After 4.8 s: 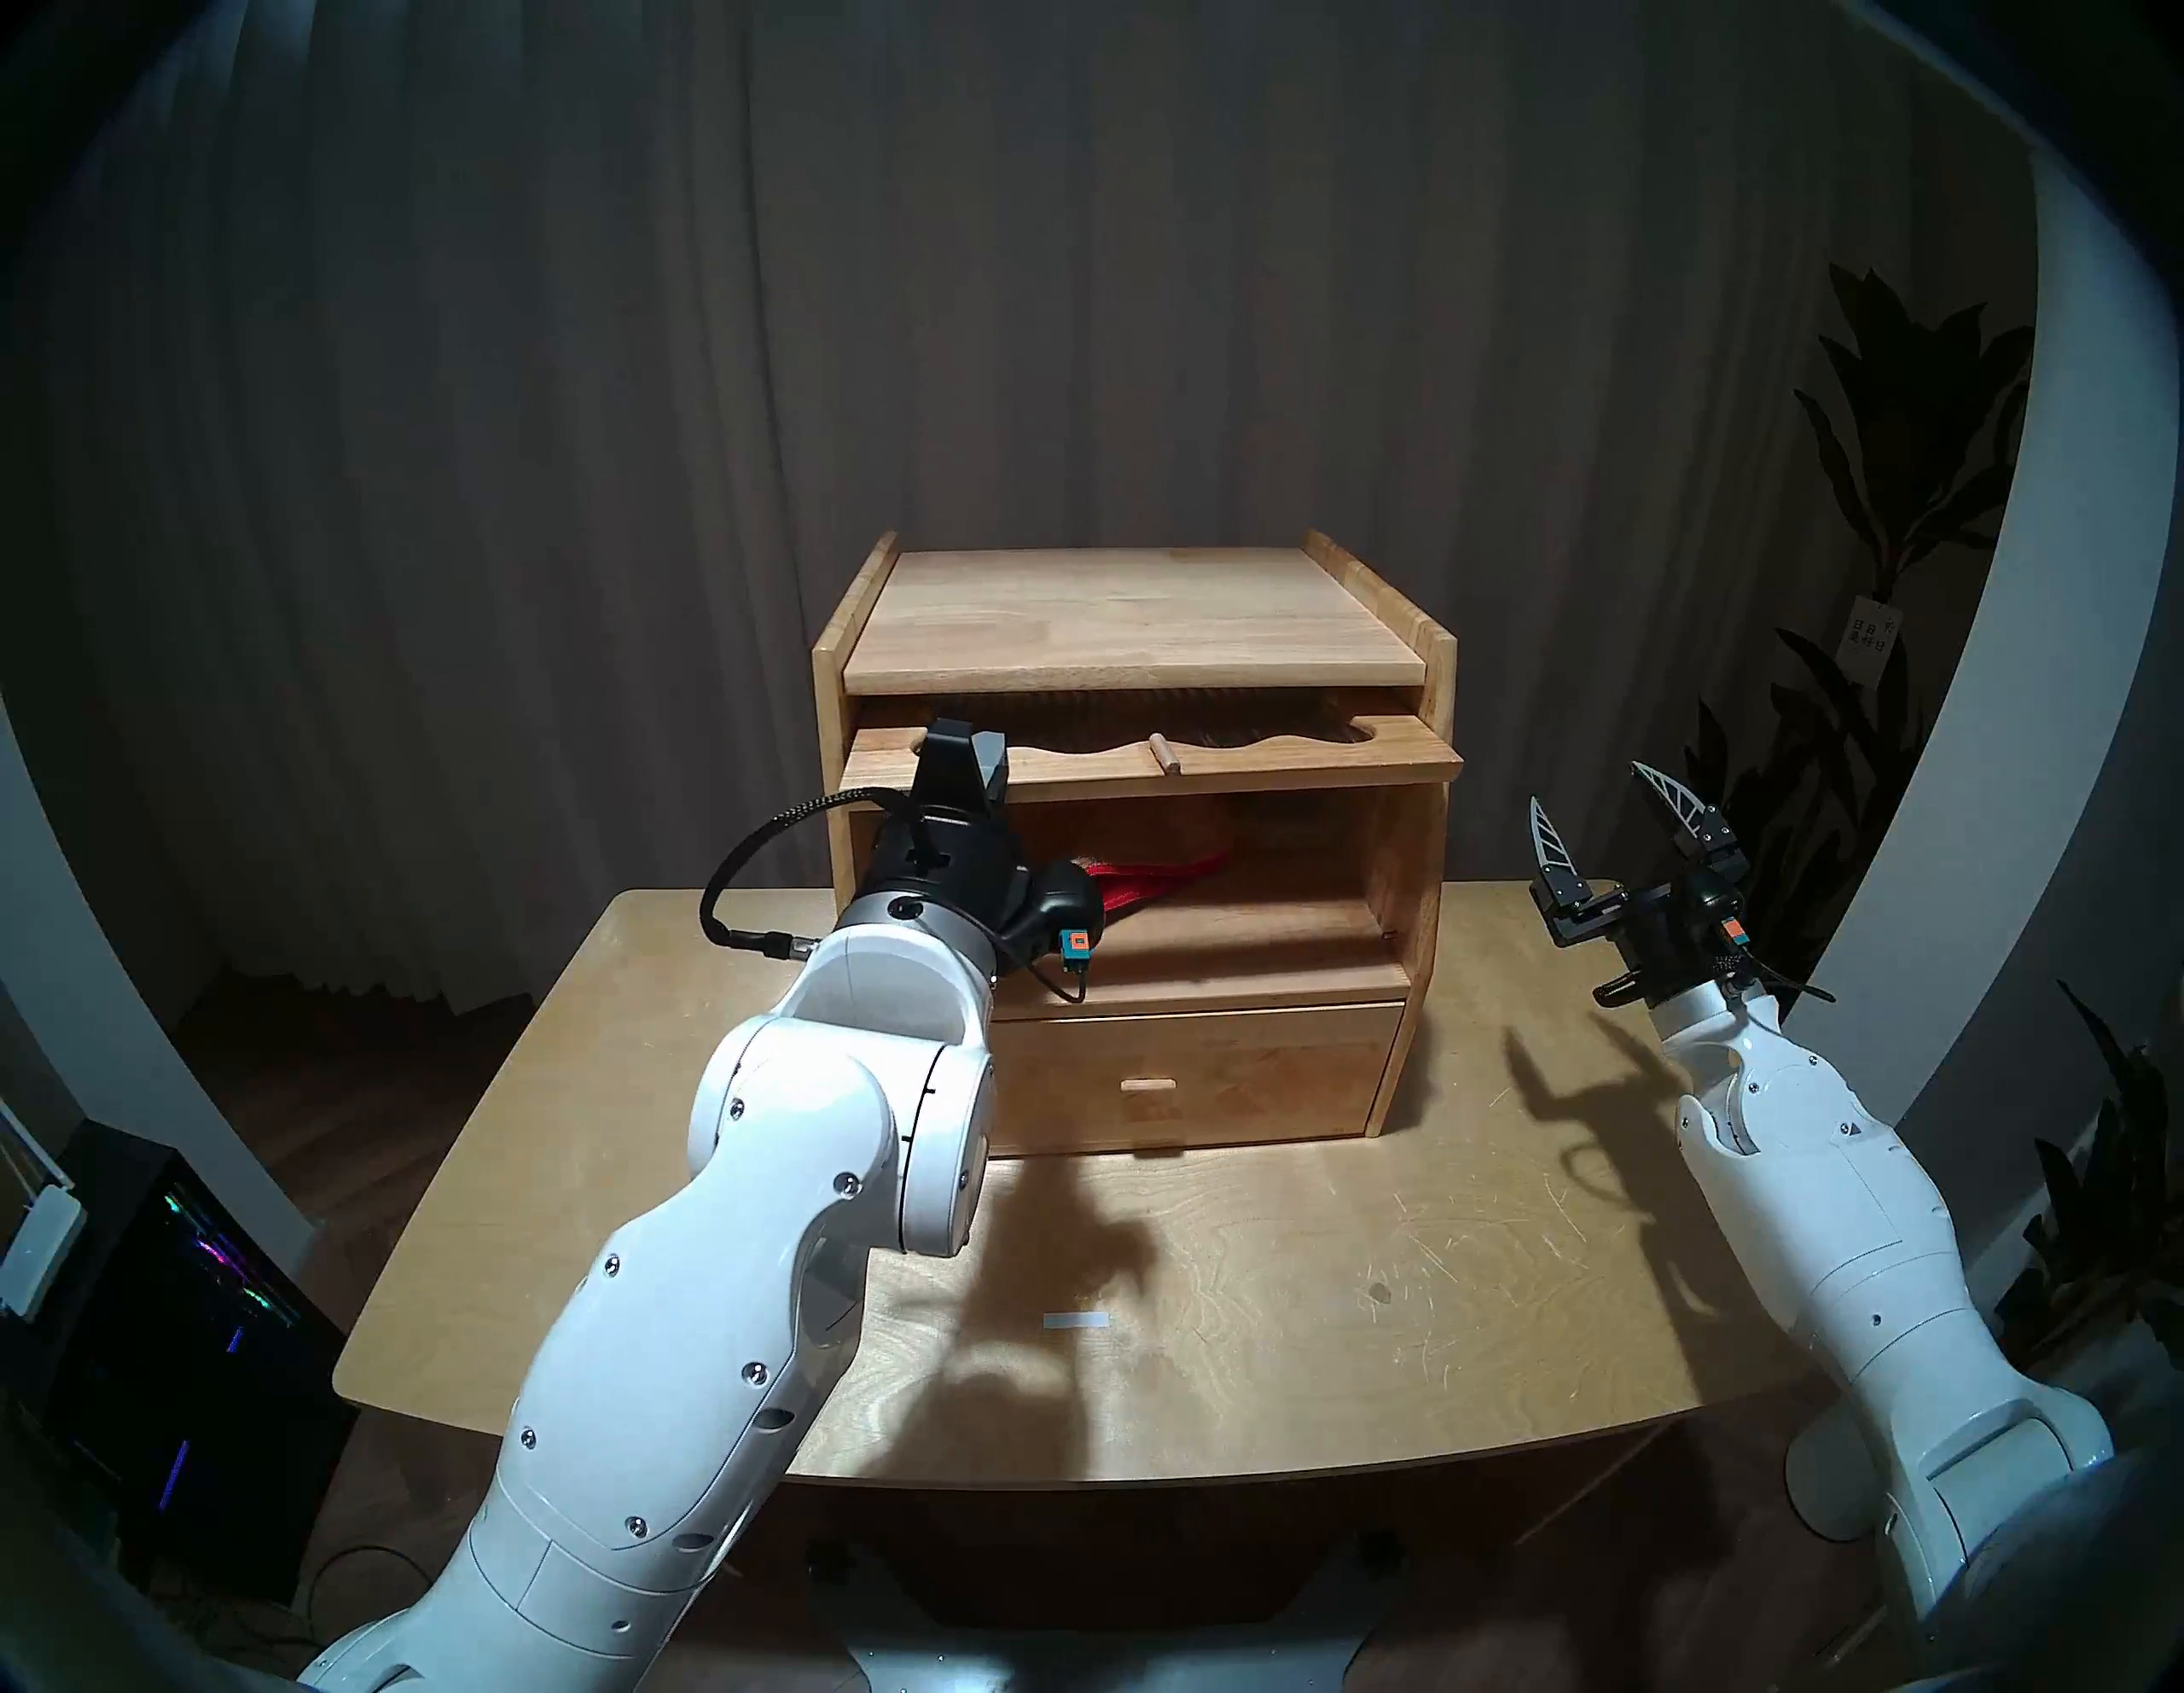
wooden cabinet door with ribbed window: (1143, 727) (1126, 724) (1126, 743) (1126, 768) (1130, 795) (1130, 816) (1124, 830) stops
robot's left gripper: (997, 740)/(997, 759) (956, 729)/(955, 742) (938, 736)/(938, 749) (922, 788)/(923, 800) (921, 844)/(922, 856) (924, 903)/(925, 912) (912, 935)/(956, 1051) (729, 831)/(824, 922) (575, 769)/(705, 822) (539, 893)/(654, 907) (557, 850)/(657, 848)

